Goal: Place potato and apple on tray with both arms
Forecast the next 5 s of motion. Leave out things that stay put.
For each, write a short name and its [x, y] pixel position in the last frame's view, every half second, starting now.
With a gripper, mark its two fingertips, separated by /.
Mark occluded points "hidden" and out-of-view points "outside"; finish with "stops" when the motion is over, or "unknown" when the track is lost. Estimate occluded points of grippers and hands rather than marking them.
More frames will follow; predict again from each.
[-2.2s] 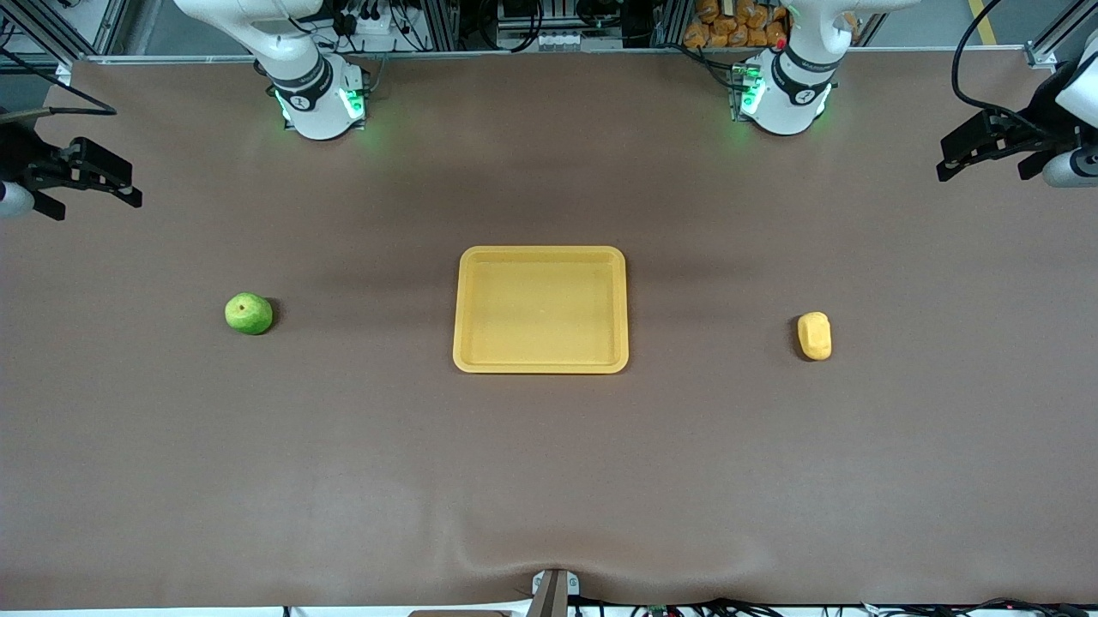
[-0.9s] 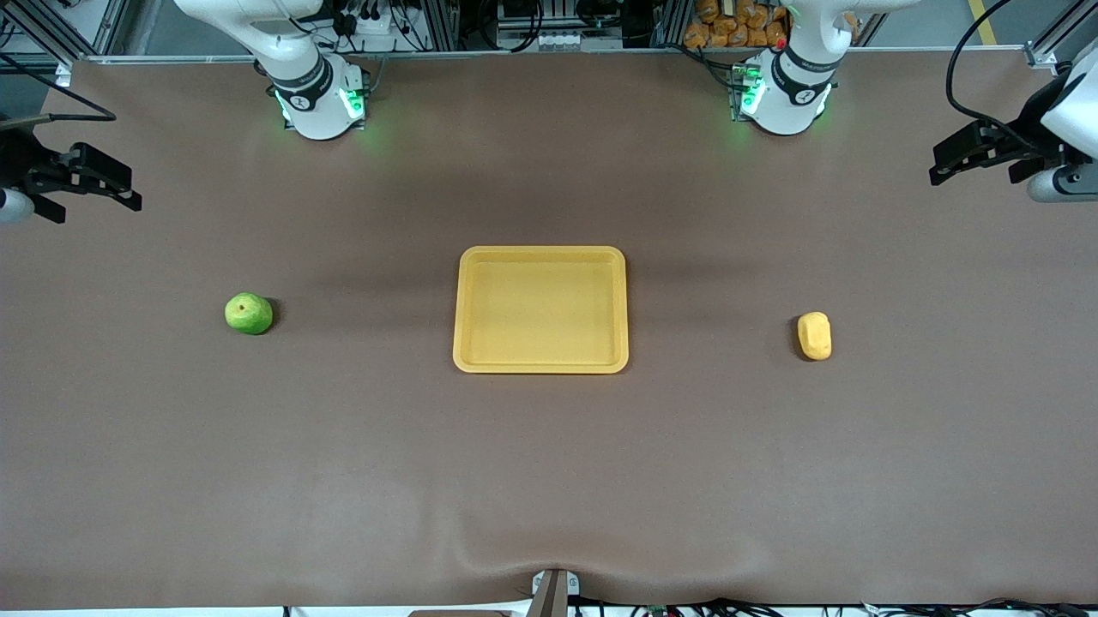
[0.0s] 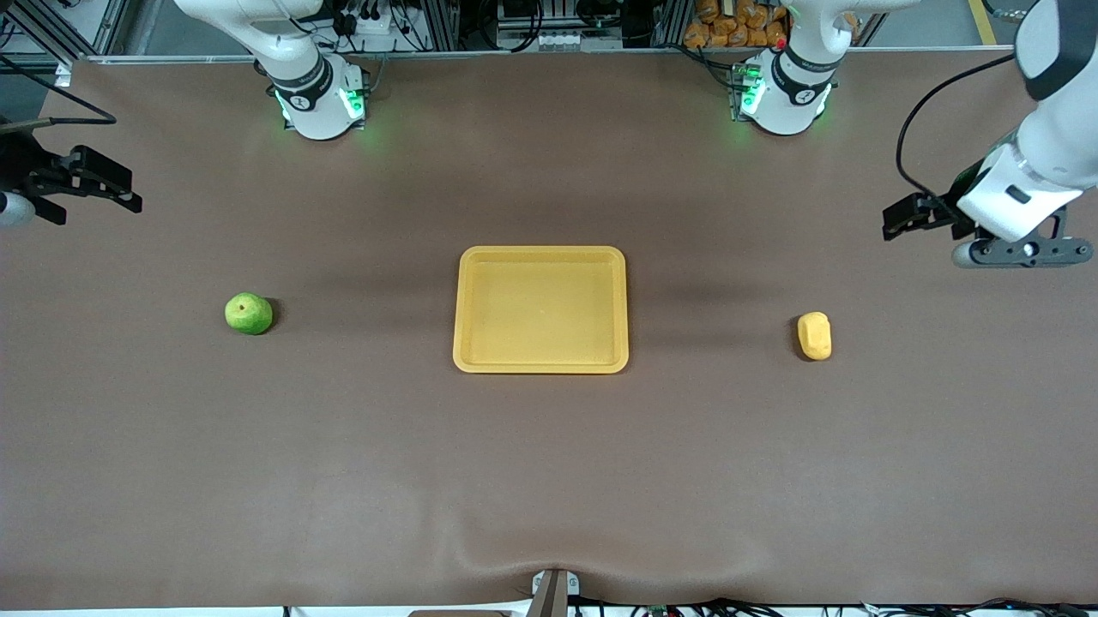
yellow potato: [815, 336] [815, 336] [815, 336] [815, 336] [815, 336] [815, 336] [815, 336] [816, 335] [811, 334] [791, 332] [759, 330]
robot's left gripper: [894, 239]/[959, 237] [870, 276]/[931, 275] [849, 312]/[905, 311] [846, 336]/[896, 333] [823, 350]/[869, 344] [816, 347]/[860, 341] [807, 343]/[849, 338] [811, 340]/[838, 337] [811, 340]/[832, 338] [789, 335]/[811, 334] [755, 334]/[778, 337]
robot's right gripper: [69, 218]/[139, 207] [82, 233]/[148, 223] [83, 242]/[148, 234] [110, 265]/[170, 258] [133, 279]/[189, 272] [155, 296]/[209, 290] [178, 302]/[228, 300] [188, 314]/[236, 313] [193, 314]/[239, 316] [210, 318]/[254, 319] [218, 315]/[260, 317]

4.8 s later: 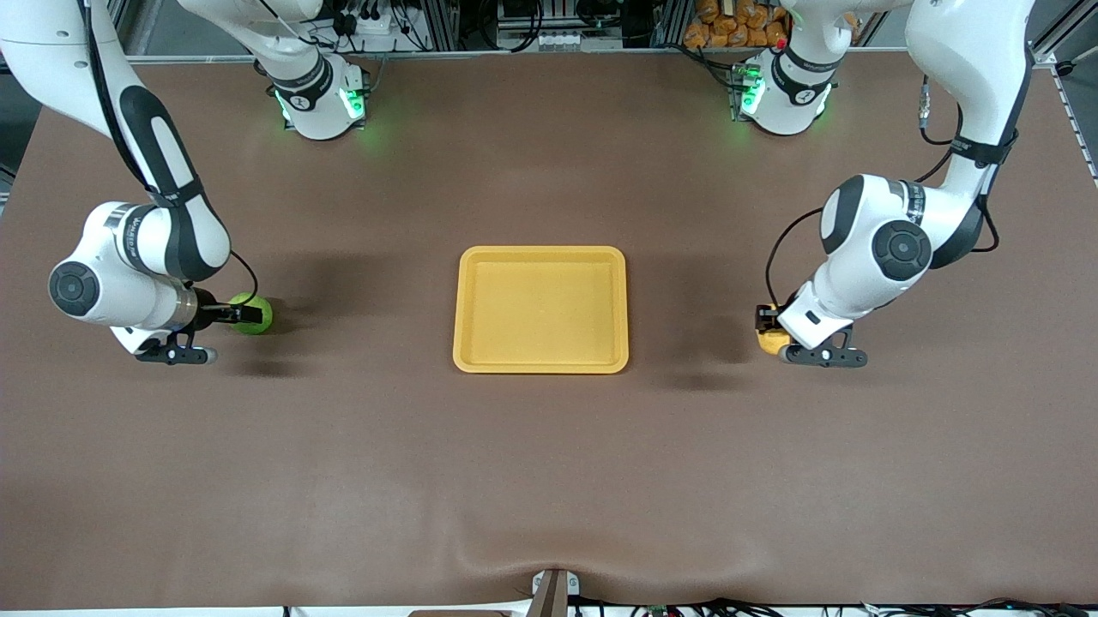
green apple: [249, 314] [249, 314] [249, 314] [237, 311] [215, 305] [210, 298] [226, 292] [266, 286] [315, 281] [374, 280] [424, 283]
yellow potato: [774, 331] [736, 329] [678, 322] hidden hidden [599, 314] stops
robot's left gripper: [766, 334]/[790, 335] [730, 332]/[754, 336] [672, 328]/[696, 332] [615, 319]/[638, 321] [592, 317]/[614, 317] [591, 317]/[613, 318] [586, 317]/[621, 317] [597, 324]/[644, 322] [638, 326]/[691, 319] [714, 323]/[771, 308] [794, 296]/[855, 280]
robot's right gripper: [214, 316]/[257, 318] [223, 315]/[264, 317] [231, 315]/[268, 317] [225, 311]/[263, 312] [197, 305]/[238, 306] [190, 302]/[233, 301] [209, 293]/[254, 293] [248, 287]/[291, 290] [297, 278]/[340, 284] [355, 277]/[397, 288] [417, 273]/[457, 288]

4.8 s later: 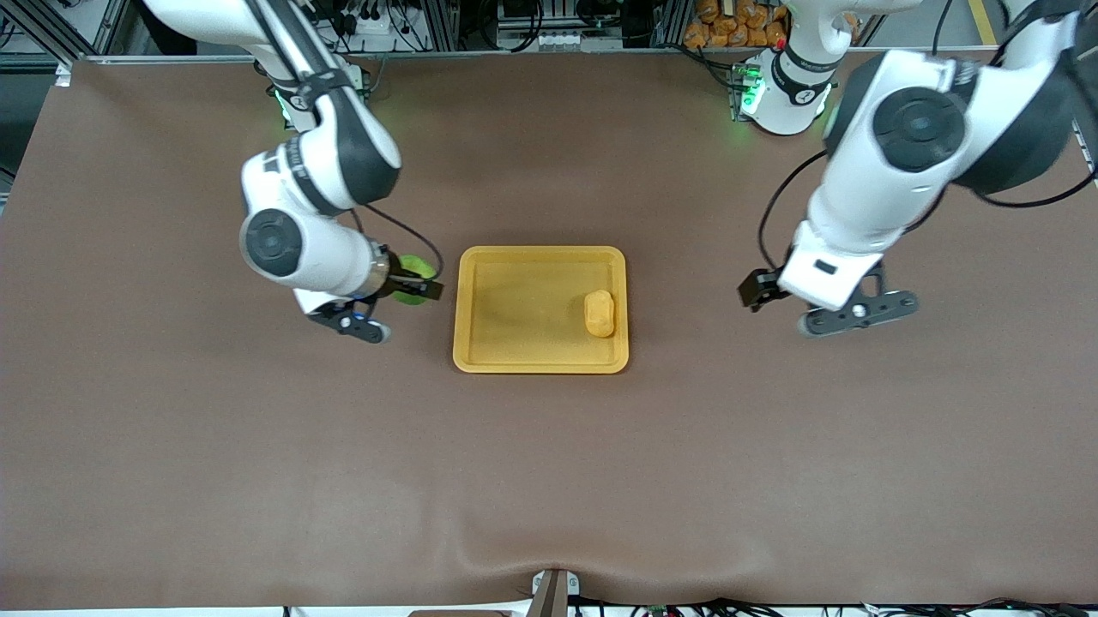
green apple: [410, 279] [445, 289] [480, 298] [498, 302] [502, 303] stops
robot's left gripper: [763, 309]/[823, 294] [846, 272]/[913, 259] [914, 241]/[989, 234] [939, 221]/[1019, 217] [927, 195]/[1008, 193] [924, 171]/[1004, 170] [916, 168]/[994, 168] [902, 164]/[979, 162] [930, 165]/[1007, 164] stops
robot's right gripper: [395, 275]/[435, 289] [439, 273]/[478, 289] [470, 285]/[505, 303] [484, 299]/[517, 317] [489, 295]/[525, 315] [482, 298]/[521, 321] [438, 308]/[478, 336] [368, 283]/[413, 316] [269, 254]/[322, 280] [170, 232]/[232, 248] [101, 204]/[166, 212]

